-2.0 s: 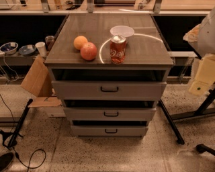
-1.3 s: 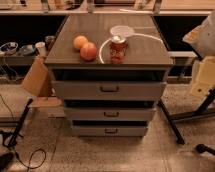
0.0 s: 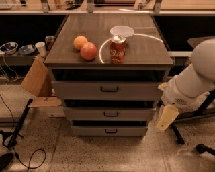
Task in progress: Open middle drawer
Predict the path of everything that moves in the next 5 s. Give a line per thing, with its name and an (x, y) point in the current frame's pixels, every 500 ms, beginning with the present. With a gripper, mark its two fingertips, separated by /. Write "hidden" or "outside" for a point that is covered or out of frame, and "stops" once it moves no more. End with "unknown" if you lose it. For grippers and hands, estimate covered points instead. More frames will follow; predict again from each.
robot gripper: (159, 130)/(159, 87) (144, 136)/(150, 99) (139, 138)/(147, 102) (132, 141)/(138, 105) (116, 146)/(119, 111) (108, 148)/(111, 115) (100, 149)/(102, 118) (99, 146)/(103, 116) (101, 143)/(105, 114) (102, 141)/(107, 112) (102, 139)/(108, 111)

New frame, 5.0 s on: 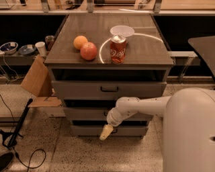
gray drawer with black handle: (110, 111) (110, 111) (110, 112) (110, 113) (110, 114) (110, 115) (110, 117) (110, 118) (110, 120) (110, 121) (110, 122)
robot gripper: (102, 139)/(108, 111) (101, 140)/(107, 110) (103, 142)/(108, 111) (105, 144)/(110, 113) (107, 146)/(111, 114) (108, 148)/(112, 116) (110, 152)/(113, 119) (112, 156)/(113, 122) (113, 160)/(113, 124) (114, 163)/(113, 126) (116, 166)/(114, 128)

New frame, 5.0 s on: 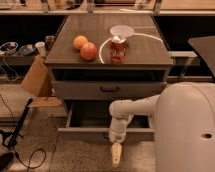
gray drawer with black handle: (110, 122) (110, 123) (110, 124) (110, 125) (110, 125) (110, 126) stops
robot gripper: (116, 166)/(114, 128) (117, 168)/(114, 130) (119, 170)/(115, 131) (120, 171)/(116, 132) (122, 171)/(116, 133) (123, 171)/(117, 135) (125, 171)/(117, 136) (125, 171)/(117, 136) (126, 171)/(117, 137) (126, 171)/(119, 137) (127, 171)/(121, 136)

